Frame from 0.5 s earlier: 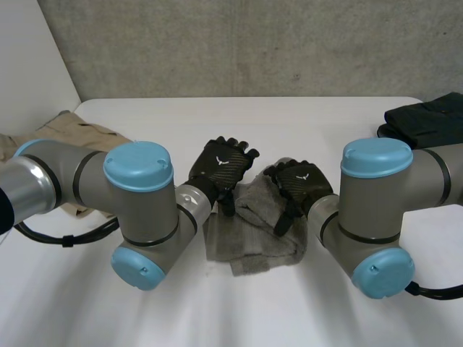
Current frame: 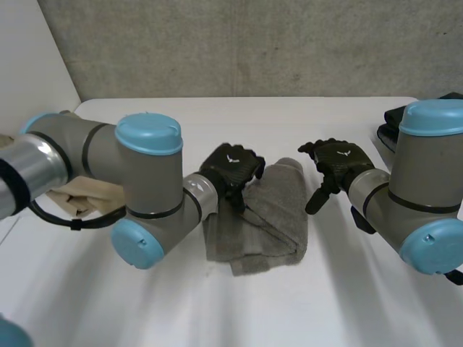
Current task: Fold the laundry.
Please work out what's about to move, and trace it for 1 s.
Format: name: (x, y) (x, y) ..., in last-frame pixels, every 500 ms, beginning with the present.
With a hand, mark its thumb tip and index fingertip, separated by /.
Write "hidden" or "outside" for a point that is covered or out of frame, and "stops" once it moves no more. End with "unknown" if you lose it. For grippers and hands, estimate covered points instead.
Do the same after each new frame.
left robot hand: (239, 211)/(259, 176) (231, 232)/(250, 196) (206, 216)/(222, 154)
right robot hand: (309, 211)/(300, 150) (309, 204)/(295, 141) (294, 211)/(278, 148)

